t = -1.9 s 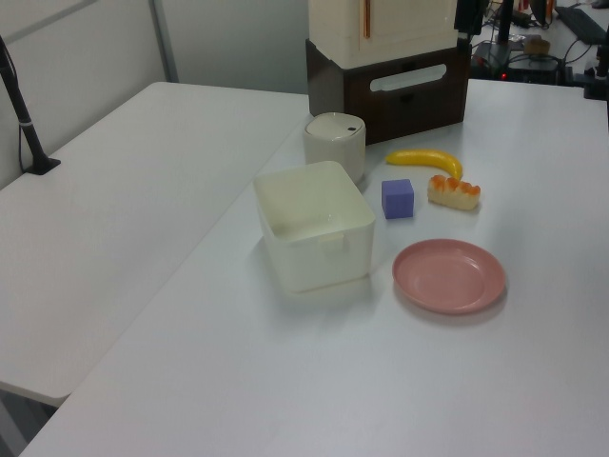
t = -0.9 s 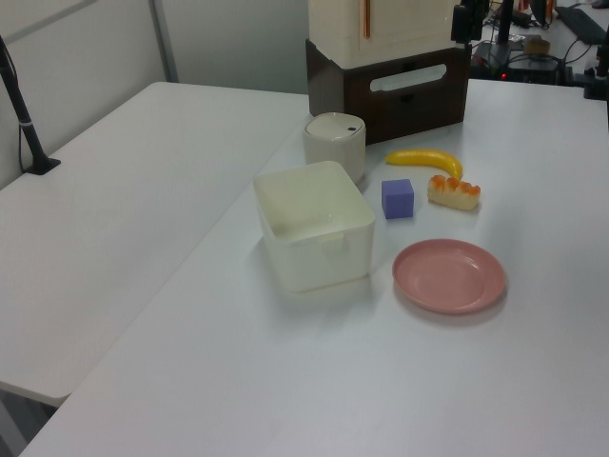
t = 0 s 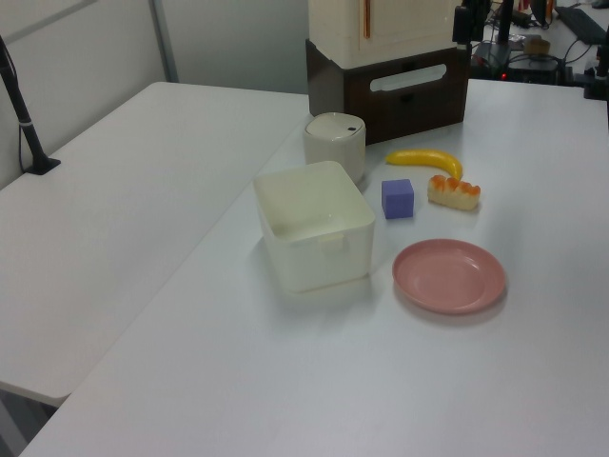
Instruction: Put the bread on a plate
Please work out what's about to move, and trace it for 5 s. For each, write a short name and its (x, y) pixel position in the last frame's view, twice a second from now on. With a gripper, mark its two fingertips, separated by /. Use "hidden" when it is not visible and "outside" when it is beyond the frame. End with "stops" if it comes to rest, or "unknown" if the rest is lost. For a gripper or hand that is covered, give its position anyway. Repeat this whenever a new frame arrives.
bread roll with orange top: (454, 192) (454, 192) (454, 192) (454, 192) (454, 192) (454, 192) (454, 192) (454, 192) (454, 192) (452, 186) (447, 174)
gripper: (477, 41)/(463, 61) (476, 37)/(462, 56) (476, 37)/(462, 56) (480, 54)/(466, 73) (478, 91)/(466, 112) (474, 122)/(463, 145) (466, 153)/(457, 177) (464, 168)/(456, 193) (464, 174)/(458, 196) (462, 188)/(461, 190) (453, 171)/(452, 174)

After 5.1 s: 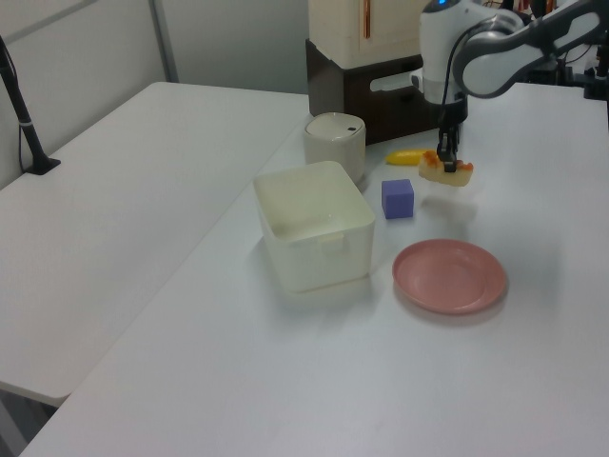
bread roll with orange top: (445, 169) (439, 189) (446, 225) (452, 245) (454, 258) stops
gripper: (452, 168)/(451, 171) (444, 188)/(444, 190) (454, 225)/(454, 228) (460, 243)/(461, 246) (461, 252)/(462, 257) (455, 233)/(459, 264) (443, 187)/(441, 218) (469, 60)/(452, 83) (487, 25)/(472, 45) (506, 3)/(496, 22) (504, 5)/(495, 24)

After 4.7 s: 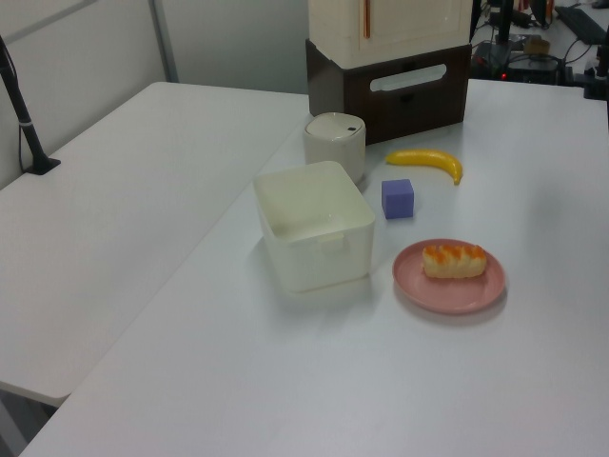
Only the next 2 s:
gripper: (506, 3)/(496, 23) (501, 9)/(492, 27) (500, 11)/(491, 28) (488, 20)/(476, 36) (479, 30)/(461, 44)

